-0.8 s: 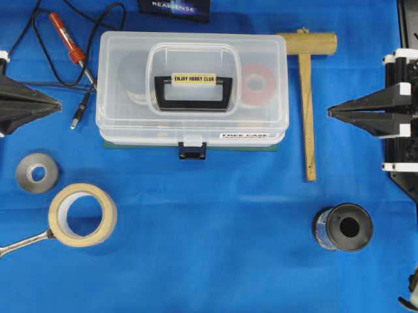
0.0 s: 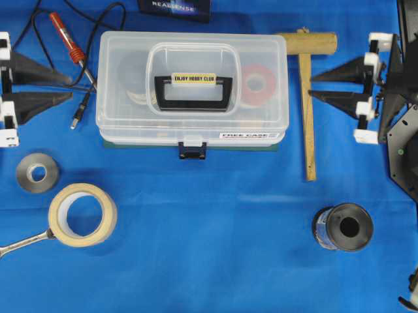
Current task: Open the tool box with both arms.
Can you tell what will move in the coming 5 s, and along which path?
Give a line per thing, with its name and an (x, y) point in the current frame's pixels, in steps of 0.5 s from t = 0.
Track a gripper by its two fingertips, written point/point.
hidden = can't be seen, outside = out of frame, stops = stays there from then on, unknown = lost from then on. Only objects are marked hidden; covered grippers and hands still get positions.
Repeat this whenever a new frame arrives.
clear plastic tool box: (193, 89) (193, 89) (193, 89) (193, 89) (193, 86) (193, 84) (193, 82) (193, 78) (193, 74) stops
robot's left gripper: (72, 71)/(74, 96) (80, 64)/(89, 113) (100, 62)/(110, 110) (104, 65)/(114, 112) (102, 58)/(113, 106) (96, 44)/(109, 94) (92, 26)/(108, 78) (85, 5)/(106, 56) outside/(105, 29) outside/(108, 2) outside
robot's right gripper: (309, 98)/(314, 72) (302, 111)/(314, 70) (284, 106)/(297, 64) (283, 104)/(295, 63) (284, 99)/(297, 56) (289, 93)/(303, 48) (289, 84)/(305, 39) (290, 69)/(308, 24) (291, 45)/(313, 1) (289, 20)/outside outside

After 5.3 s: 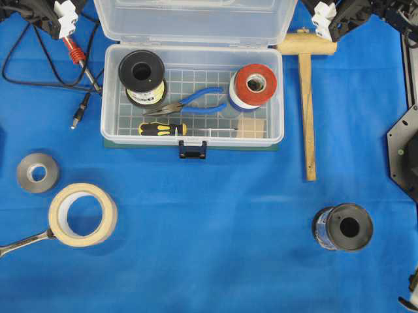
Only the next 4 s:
robot's left gripper: outside outside outside outside (87, 30)/(102, 82) (96, 80)/(97, 135) (68, 98)/(65, 153) (51, 100)/(47, 154) (51, 100)/(47, 154)
robot's right gripper: outside outside outside (314, 12)/outside (290, 97)/(303, 50) (292, 149)/(293, 100) (318, 150)/(319, 101) (333, 152)/(335, 105) (333, 152)/(335, 105)

